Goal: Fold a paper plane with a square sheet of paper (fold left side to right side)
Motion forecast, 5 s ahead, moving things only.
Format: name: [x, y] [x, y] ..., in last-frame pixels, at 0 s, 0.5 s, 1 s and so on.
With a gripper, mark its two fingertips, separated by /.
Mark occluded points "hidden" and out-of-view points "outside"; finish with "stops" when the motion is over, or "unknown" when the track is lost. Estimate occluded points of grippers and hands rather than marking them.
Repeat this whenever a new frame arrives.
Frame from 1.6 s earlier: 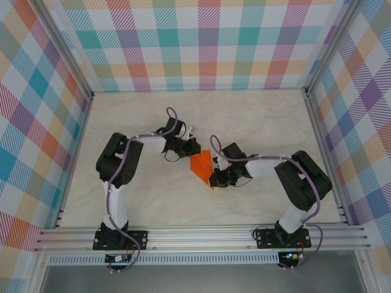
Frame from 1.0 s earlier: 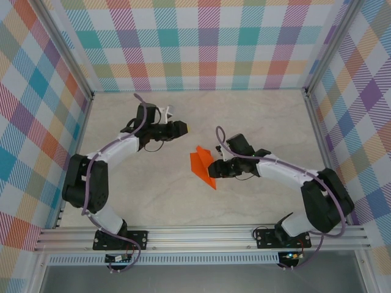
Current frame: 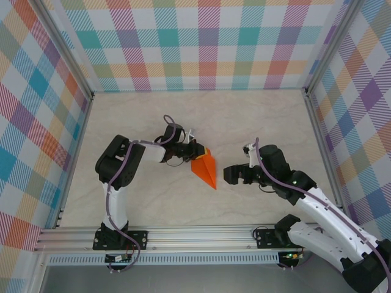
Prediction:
orange folded paper: [205, 165] [203, 153] [202, 140] [202, 132] [208, 144] [214, 154] [214, 159] [215, 161] [216, 164] [216, 164] [215, 167]
robot's left gripper: [207, 154]/[207, 153] [201, 120]/[201, 120] [198, 114]/[198, 114] [199, 116]/[199, 116] [181, 123]/[192, 123] [131, 141]/[148, 137] [120, 142]/[139, 136] [130, 145]/[148, 139] [175, 149]/[189, 144] [207, 152]/[216, 148] [211, 155]/[215, 154]
robot's right gripper: [224, 172]/[242, 168] [225, 159]/[234, 160] [211, 152]/[214, 150] [206, 144]/[207, 143] [211, 149]/[212, 149] [220, 160]/[220, 160] [219, 163]/[219, 162] [212, 181]/[218, 170] [222, 170]/[244, 162] [227, 163]/[244, 162] [229, 161]/[243, 163]

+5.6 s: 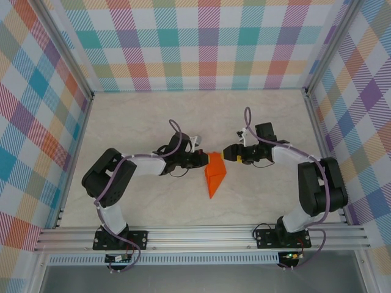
orange folded paper: [215, 171] [215, 171] [215, 170] [213, 170] [210, 170] stops
robot's left gripper: [210, 161]/[210, 161] [209, 161]/[209, 161] [210, 159]/[210, 159] [200, 157]/[206, 155] [197, 168]/[207, 172] [200, 185]/[212, 193] [203, 182]/[214, 189] [203, 183]/[211, 188] [205, 185]/[207, 186] [207, 185]/[207, 185] [208, 183]/[208, 183]
robot's right gripper: [221, 156]/[230, 158] [218, 156]/[224, 158] [218, 160]/[221, 161] [220, 161]/[221, 162] [216, 162]/[216, 162] [215, 163]/[216, 164] [215, 164]/[216, 164] [214, 163]/[215, 164] [214, 164]/[215, 165] [215, 152]/[226, 156] [230, 159]/[245, 163]

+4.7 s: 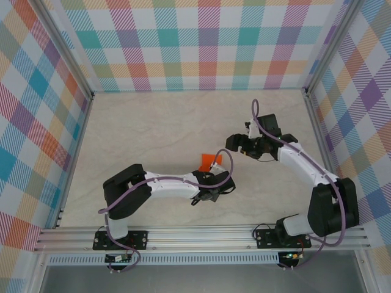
orange folded paper: [210, 169] [208, 168] [205, 167] [204, 167] [204, 166] stops
robot's left gripper: [208, 185]/[208, 185] [209, 181]/[209, 181] [206, 182]/[206, 182] [206, 178]/[206, 178] [205, 177]/[205, 177] [204, 177]/[204, 177] [204, 178]/[205, 177] [195, 173]/[201, 170] [194, 165]/[199, 162] [200, 162]/[200, 162] [199, 162]/[199, 162]
robot's right gripper: [226, 146]/[240, 151] [230, 167]/[244, 171] [219, 169]/[230, 173] [209, 167]/[219, 170] [203, 163]/[210, 166] stops

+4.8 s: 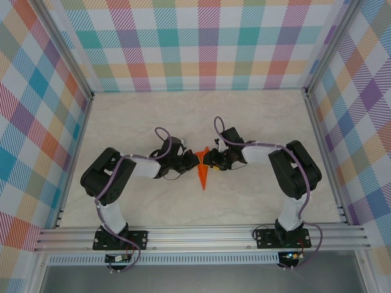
robot's right gripper: [203, 164]/[210, 167] [205, 157]/[215, 162] [199, 145]/[211, 152] [197, 145]/[209, 152] [196, 146]/[208, 152] [195, 147]/[209, 153] [194, 147]/[208, 153] [198, 144]/[209, 148] [204, 156]/[207, 157] [204, 159]/[207, 160] [206, 160]/[208, 160]

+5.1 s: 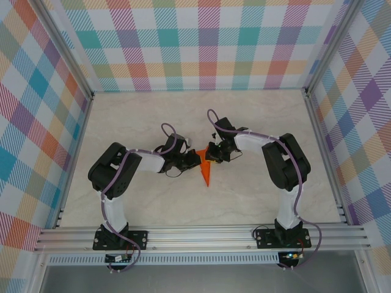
robot's left gripper: [202, 162]/[202, 162] [200, 162]/[202, 161] [203, 163]/[207, 161] [211, 171]/[213, 171] [211, 175]/[213, 175] stops
robot's right gripper: [207, 160]/[209, 161] [208, 162]/[209, 162] [208, 161]/[209, 162] [208, 161]/[209, 162] [208, 161]/[209, 162] [208, 161]/[209, 162] [208, 161]/[209, 161] [209, 165]/[209, 165] [205, 163]/[205, 163] [205, 157]/[205, 157] [208, 144]/[208, 144]

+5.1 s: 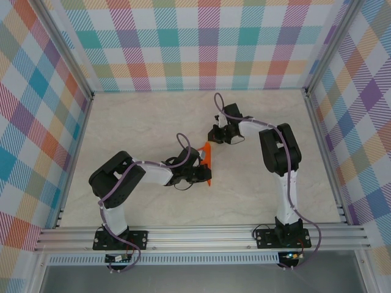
robot's left gripper: [211, 177]/[211, 177] [211, 177]/[211, 177] [211, 177]/[211, 177] [211, 179]/[211, 179] [212, 181]/[212, 181] [213, 185]/[213, 185] [213, 184]/[213, 184] [213, 185]/[213, 185] [213, 185]/[213, 185] [214, 187]/[215, 187] [215, 191]/[215, 191]
robot's right gripper: [209, 140]/[209, 140] [214, 140]/[214, 140] [205, 160]/[205, 160] stops

